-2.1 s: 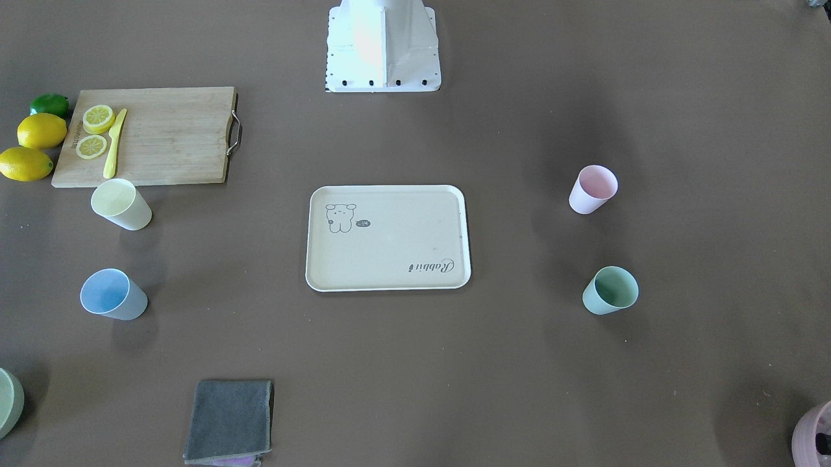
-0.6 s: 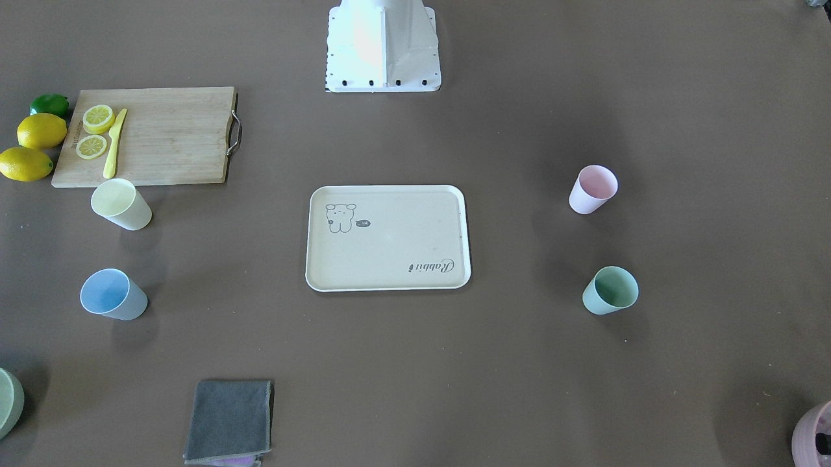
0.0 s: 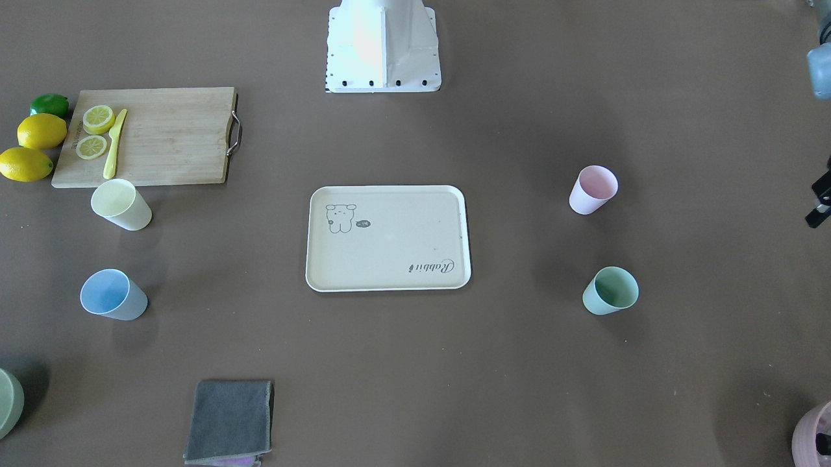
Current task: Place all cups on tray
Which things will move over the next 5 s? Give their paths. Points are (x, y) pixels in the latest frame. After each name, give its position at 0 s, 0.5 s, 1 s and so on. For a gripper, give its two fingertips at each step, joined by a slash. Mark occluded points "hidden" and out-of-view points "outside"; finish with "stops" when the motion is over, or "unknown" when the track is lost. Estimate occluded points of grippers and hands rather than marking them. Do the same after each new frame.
green cup: (610, 291) (610, 291) (610, 291) (602, 289) (593, 288) (548, 277) (489, 263) (453, 254) stops
robot's left gripper: outside/(807, 229) (725, 283)/(675, 271) (665, 300)/(621, 289) (636, 294)/(608, 287) (615, 293)/(613, 293) (575, 287)/(573, 287) (494, 259)/(492, 259) (468, 255)/(466, 255) (470, 253)/(454, 251) (535, 253)/(484, 245) (569, 254)/(517, 243)
robot's right gripper: outside (43, 237)/outside (51, 238)/outside (51, 239)/outside (51, 239)/outside (49, 238)/outside (46, 240)/outside (45, 247)/outside (46, 256)/outside (59, 273)/(2, 279) (93, 286)/(43, 291)

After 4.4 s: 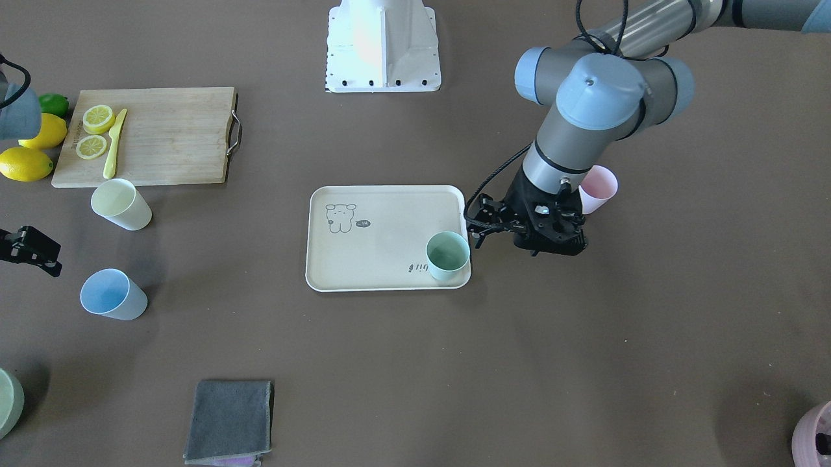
blue cup: (113, 294) (113, 294) (132, 290) (200, 276) (268, 262) (300, 258) (317, 257) (335, 257) stops
robot's left gripper: (524, 254)/(475, 246) (567, 253)/(515, 243) (573, 254)/(521, 244) (574, 254)/(522, 244) (613, 251)/(560, 240) (655, 234)/(603, 221) (664, 226)/(612, 215) (675, 197)/(626, 188) (641, 182)/(597, 174) (632, 194)/(595, 188) (600, 193)/(599, 193)
robot's right gripper: (56, 269)/outside (89, 285)/(38, 289) (109, 294)/(80, 296) (132, 292)/(130, 293) (237, 270)/(235, 270) (311, 247)/(309, 247) (332, 257)/(314, 255) (331, 258)/(281, 253) (254, 244)/(198, 244) (202, 241)/(142, 244) (158, 228)/(98, 232)

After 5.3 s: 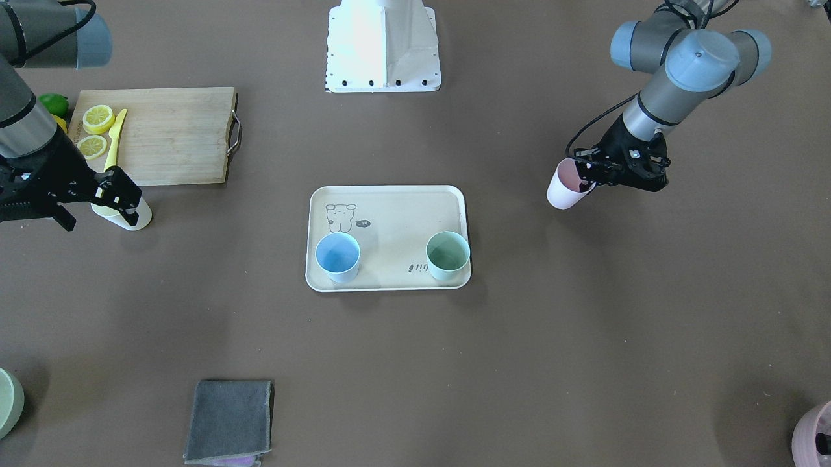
pink cup: (570, 184) (524, 190) (478, 196) (439, 201) stops
pale yellow cup: (121, 204) (121, 204) (121, 204) (121, 204) (124, 204) (128, 204) (156, 204) (247, 205) (288, 204) (321, 204) (335, 204)
robot's left gripper: (581, 193)/(580, 193) (507, 186)/(506, 186) (458, 194)/(457, 193) (461, 202)/(443, 200) (509, 210)/(460, 205) (548, 224)/(496, 218) (557, 226)/(505, 220) (578, 233)/(527, 226) (586, 235)/(534, 228) (590, 236)/(538, 229) (650, 241)/(597, 234)
robot's right gripper: (133, 221)/(75, 226) (104, 202)/(51, 208) (99, 197)/(46, 203) (96, 195)/(44, 200) (107, 193)/(56, 196) (118, 199)/(75, 201) (132, 208)/(130, 208) (229, 208)/(227, 208) (309, 193)/(307, 192) (327, 209)/(302, 205) (248, 213)/(195, 213)

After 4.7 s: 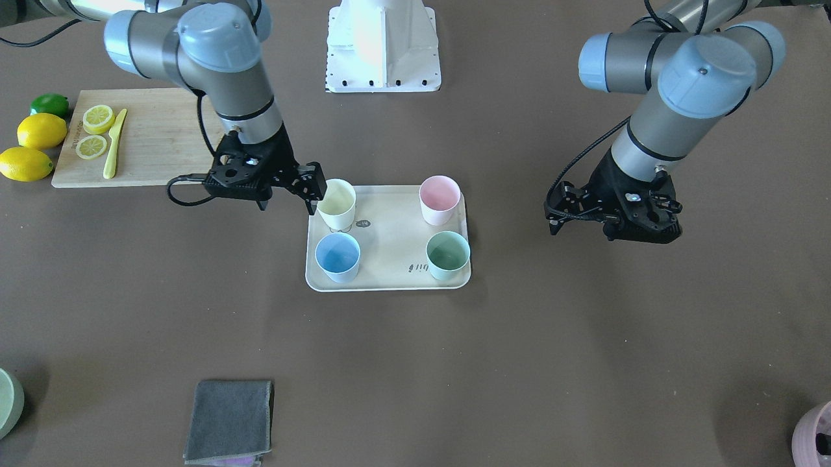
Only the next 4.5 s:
robot's left gripper: (604, 238)/(552, 232) (716, 239)/(661, 232) outside/(820, 209) outside outside outside outside outside outside outside
robot's right gripper: (312, 212)/(273, 208) (176, 215)/(118, 219) outside outside outside outside outside outside outside outside

